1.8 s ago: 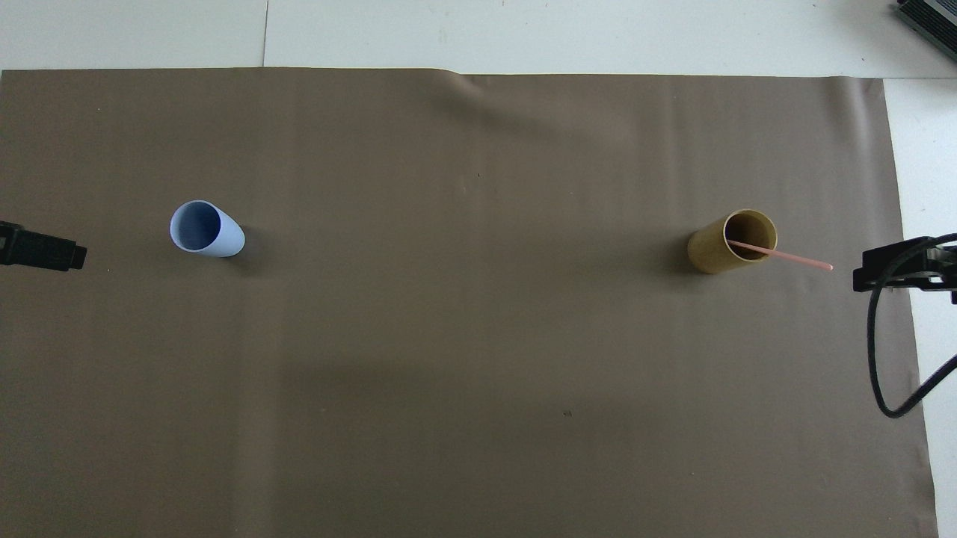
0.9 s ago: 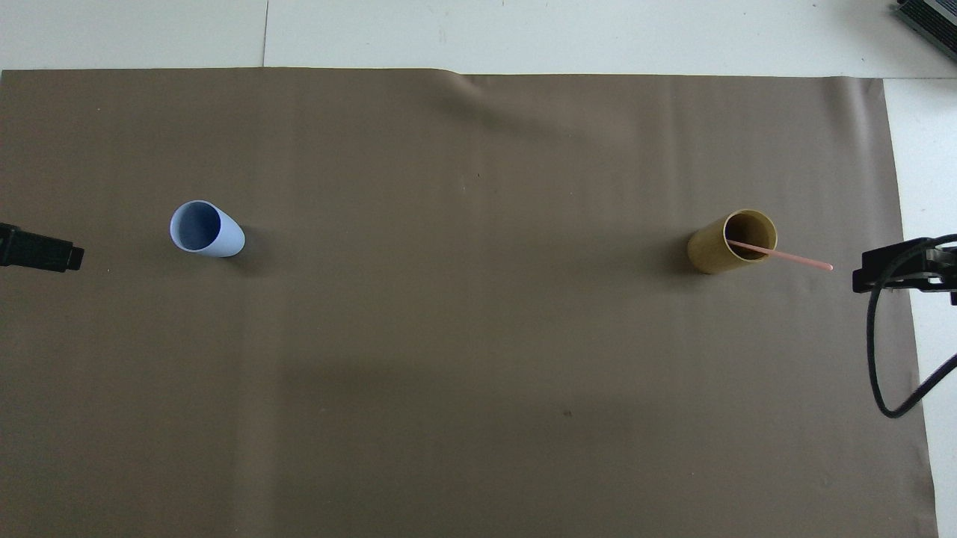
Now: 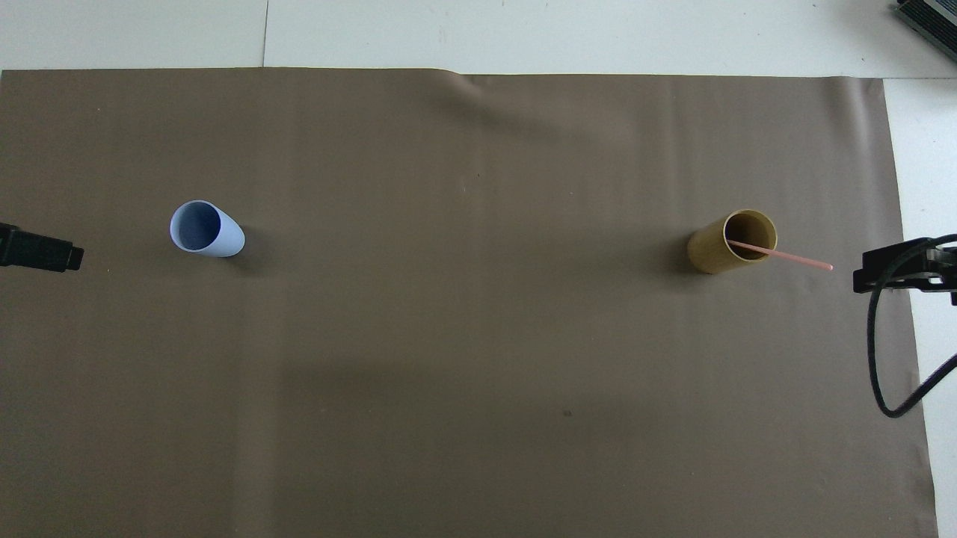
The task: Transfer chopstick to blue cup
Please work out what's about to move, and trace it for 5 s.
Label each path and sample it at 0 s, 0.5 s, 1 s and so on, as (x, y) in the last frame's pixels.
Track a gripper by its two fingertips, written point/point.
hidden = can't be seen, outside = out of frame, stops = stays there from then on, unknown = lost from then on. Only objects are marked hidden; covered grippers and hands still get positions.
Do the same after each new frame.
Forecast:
blue cup: (206, 229) (206, 229) (206, 229) (206, 229) (206, 229) (208, 229) (212, 234) (261, 233) (383, 261) (432, 284) (451, 293)
robot's left gripper: (67, 256)/outside (67, 256)/outside (94, 231)/(10, 215) (150, 216)/(83, 205) (186, 227)/(128, 220) (193, 229)/(154, 227) (181, 230)/(178, 230) (306, 243)/(303, 243) (403, 282)/(400, 282) (438, 295)/(434, 296) (461, 288)/(413, 291)

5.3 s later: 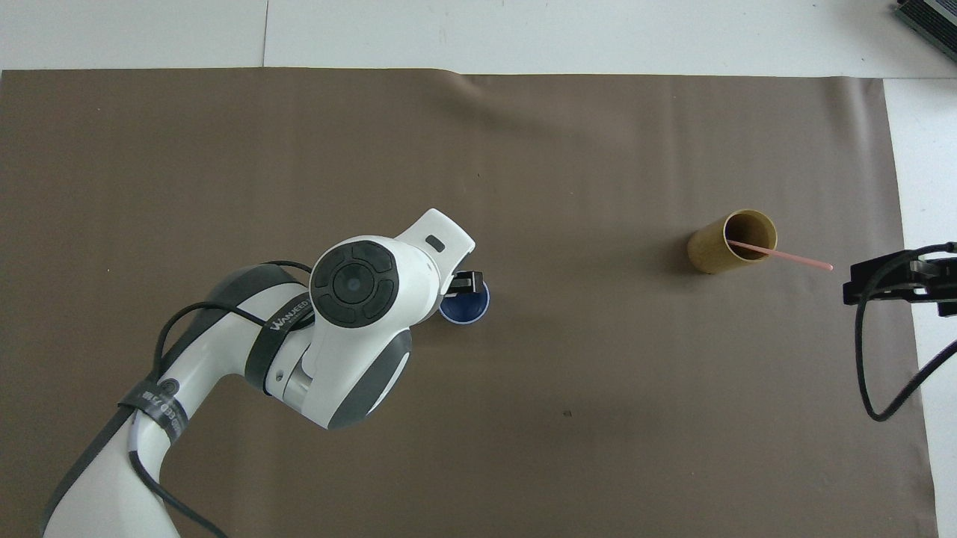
pink chopstick: (767, 251) (767, 251) (767, 251) (767, 251) (767, 252) (767, 252) (772, 254) (790, 260) (831, 273) (804, 285) (644, 327)
robot's left gripper: (444, 281)/(385, 285) (269, 254)/(199, 248) (123, 229)/(38, 217) (96, 245)/(6, 233) (99, 261)/(9, 248) stops
robot's right gripper: (936, 304)/(848, 296) (898, 264)/(832, 302) (851, 249)/(811, 302) (812, 235)/(778, 287) (808, 255)/(789, 288) (809, 265)/(798, 283) (812, 268)/(809, 273) (852, 274)/(848, 280) (902, 292)/(898, 298) (803, 322)/(797, 327) (680, 364)/(673, 368)

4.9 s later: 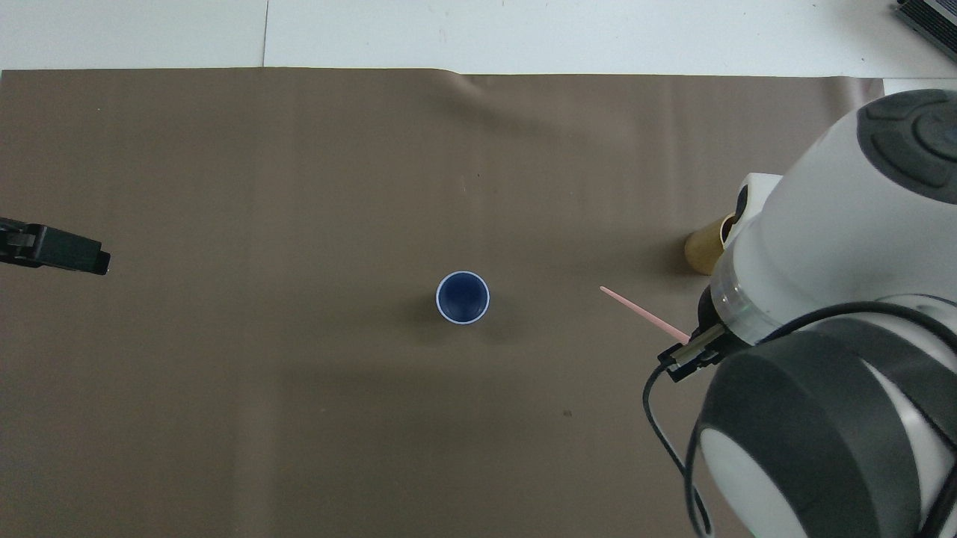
pink chopstick: (659, 321) (552, 360) (496, 330) (478, 317) (472, 314) (469, 308) (475, 311) (480, 314) (466, 311) (441, 315) (441, 315)
robot's right gripper: (697, 356)/(690, 360) (566, 399)/(558, 399) (491, 345)/(485, 340) (475, 334)/(469, 329) (462, 324)/(457, 318) (457, 317)/(453, 311) (476, 333)/(440, 285) (487, 335)/(442, 278) (460, 333)/(416, 285) (439, 325)/(428, 314) (519, 343)/(461, 312)

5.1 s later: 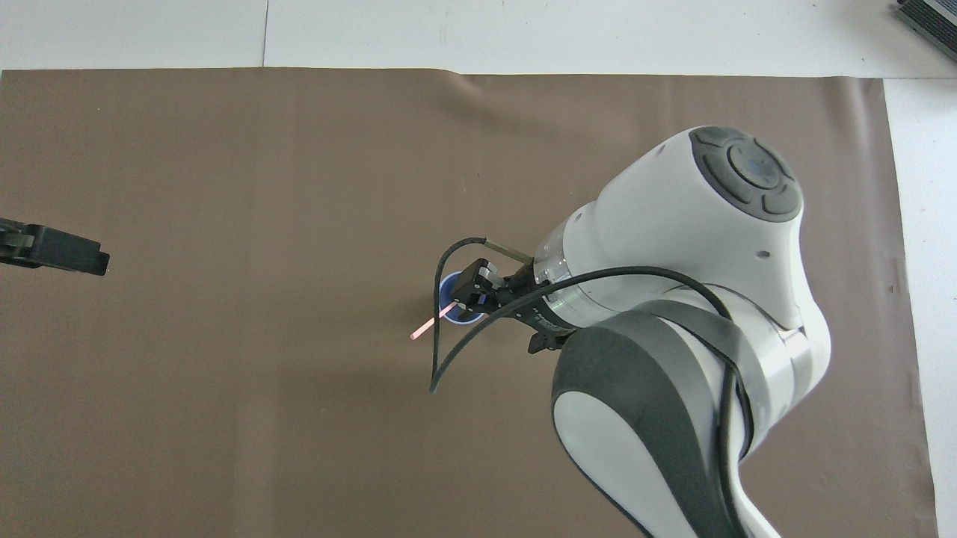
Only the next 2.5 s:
robot's right gripper: (534, 341)/(471, 312) (690, 279)/(614, 265) (778, 258)/(698, 241) (919, 272)/(834, 258) (956, 283)/(864, 271) outside/(872, 277)

